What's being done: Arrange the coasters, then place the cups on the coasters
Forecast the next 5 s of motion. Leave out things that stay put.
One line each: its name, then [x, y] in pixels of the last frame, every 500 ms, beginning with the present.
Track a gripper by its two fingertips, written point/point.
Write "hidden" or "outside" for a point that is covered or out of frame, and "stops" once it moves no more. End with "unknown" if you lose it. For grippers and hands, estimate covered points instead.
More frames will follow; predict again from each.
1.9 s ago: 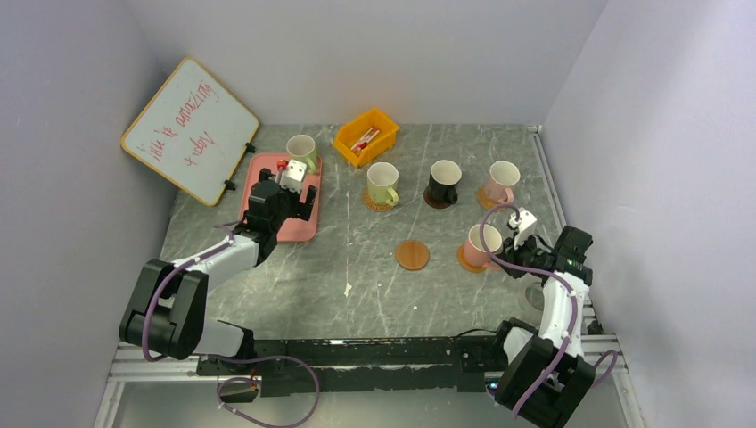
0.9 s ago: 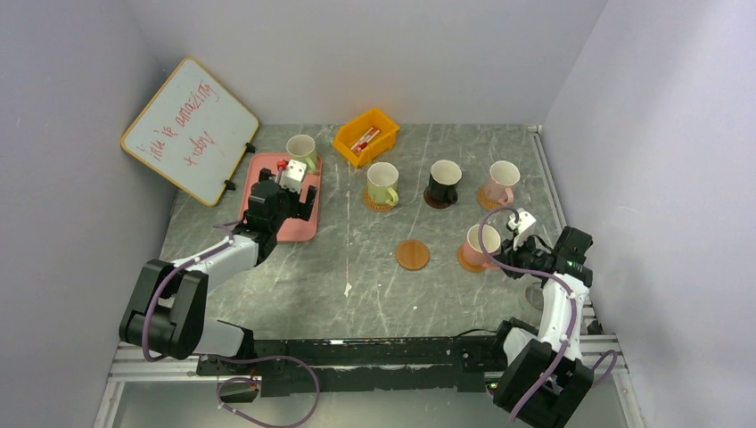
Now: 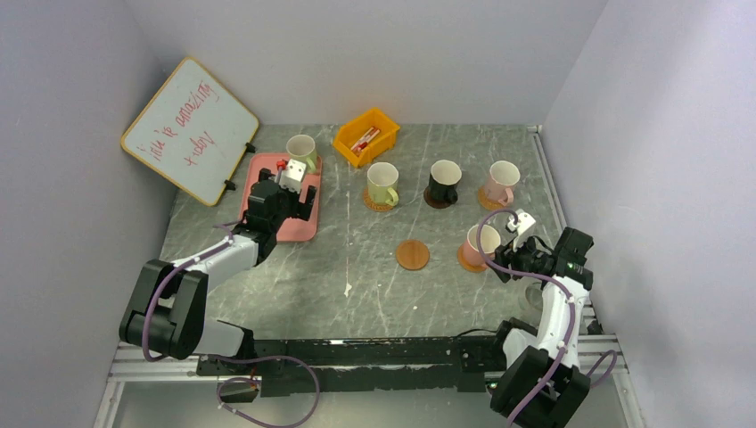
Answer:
robot's left gripper: [279, 185]/[309, 196] [279, 185]/[309, 196] [278, 184]/[309, 196] [279, 181]/[310, 192] [286, 158]/[316, 168] [287, 157]/[317, 164] [285, 158]/[315, 163] [276, 160]/[306, 164] [278, 161]/[307, 165] [286, 159]/[312, 163] [290, 164]/[308, 167]
robot's right gripper: [487, 261]/[502, 249] [487, 258]/[514, 237] [494, 246]/[523, 223] [491, 248]/[522, 224] [488, 254]/[517, 229] stops

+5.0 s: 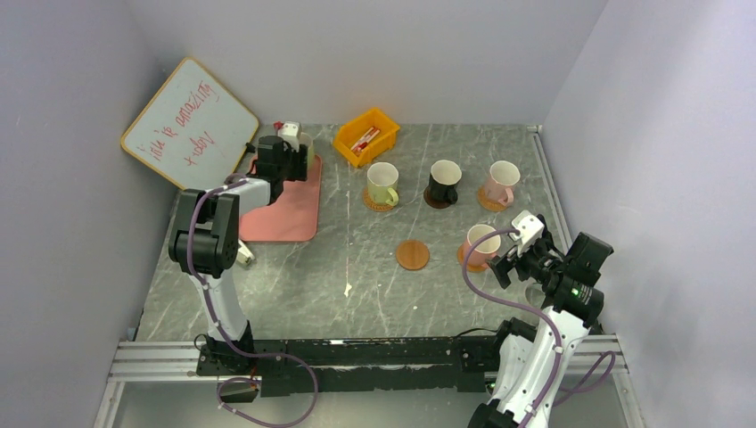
pale green mug: [302, 154] [301, 155] [303, 163] [304, 190] [307, 189] [307, 190] [307, 190] [307, 190] [307, 190] [310, 185] [321, 184]
robot's left gripper: [290, 164]/[307, 167] [293, 164]/[304, 166] [293, 175]/[296, 175] [293, 200]/[295, 202] [296, 197]/[304, 205] [295, 194]/[302, 201] [295, 198]/[301, 203] [297, 199]/[300, 201] [297, 199]/[300, 201] [299, 191]/[302, 193] [307, 192]/[309, 195]

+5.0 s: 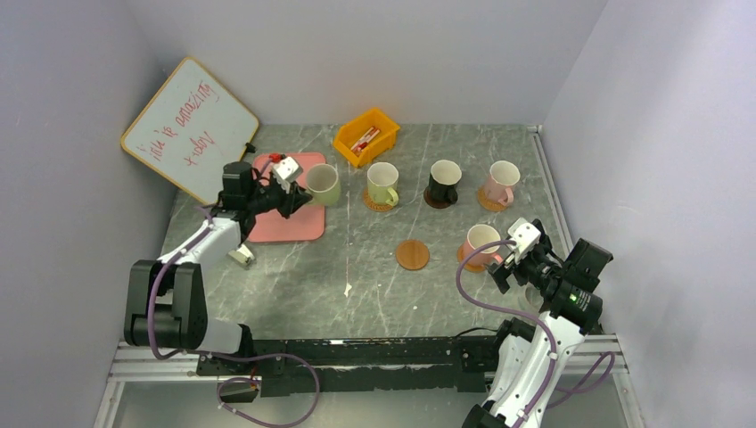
pale green mug: [323, 184] [356, 201] [385, 207] [399, 224] [405, 232] [409, 233] [411, 235] [411, 237] [411, 240] [410, 243] [412, 246]
robot's left gripper: [310, 194]/[312, 197] [343, 207]/[344, 211] [370, 211]/[371, 215] [384, 227]/[385, 231] [393, 241]/[394, 244] [392, 240]/[393, 244] [397, 237]/[397, 241] [396, 240]/[397, 244] [396, 241]/[396, 245] [394, 245]/[395, 249] [397, 248]/[397, 251]

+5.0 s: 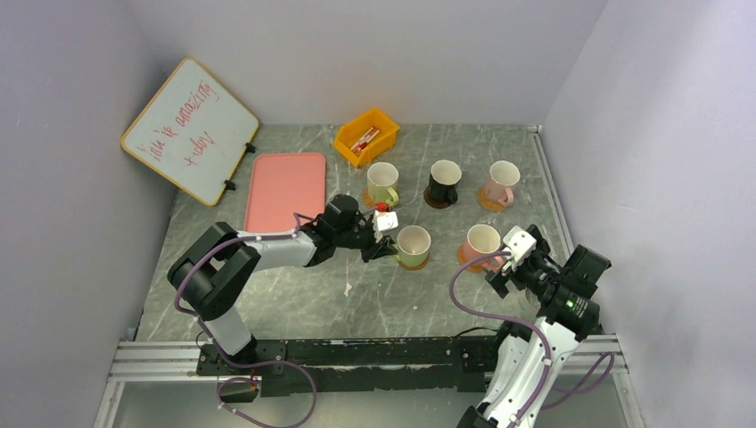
robot's left gripper: [397, 248]/[397, 252] [396, 246]/[397, 250] [398, 246]/[399, 249] [398, 245]/[399, 250] [398, 240]/[400, 251] [396, 230]/[402, 261] [395, 224]/[400, 256] [388, 198]/[398, 233] [334, 161]/[357, 190] [256, 169]/[292, 188] [238, 200]/[275, 217]
robot's right gripper: [483, 267]/[511, 238] [483, 267]/[510, 238] [483, 268]/[510, 239] [483, 269]/[510, 239] [483, 269]/[510, 239] [483, 269]/[510, 239] [483, 269]/[510, 240] [483, 270]/[509, 240] [483, 269]/[511, 241] [486, 265]/[518, 237] [490, 251]/[533, 233]

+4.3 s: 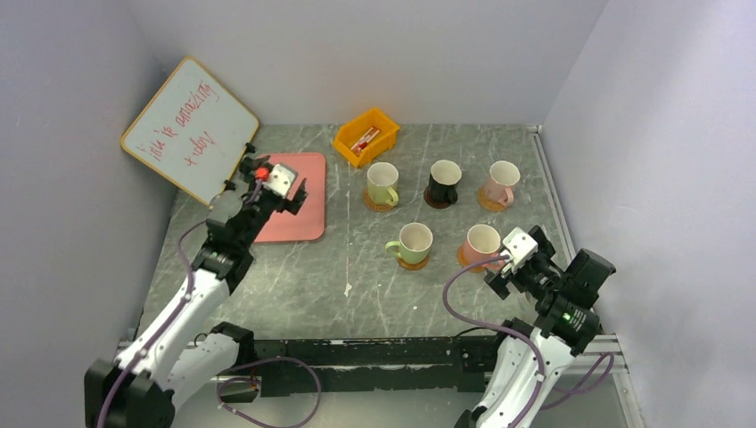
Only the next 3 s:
robot's left gripper: [271, 157]/[305, 178] [240, 192]/[277, 210] [238, 204]/[275, 221] [238, 205]/[274, 221] [238, 205]/[274, 221] [247, 212]/[281, 233] [227, 216]/[267, 235]
robot's right gripper: [486, 266]/[515, 237] [490, 257]/[530, 237] [511, 217]/[552, 204] [545, 186]/[584, 186] [443, 205]/[473, 188] [469, 244]/[506, 219] [473, 253]/[511, 231]

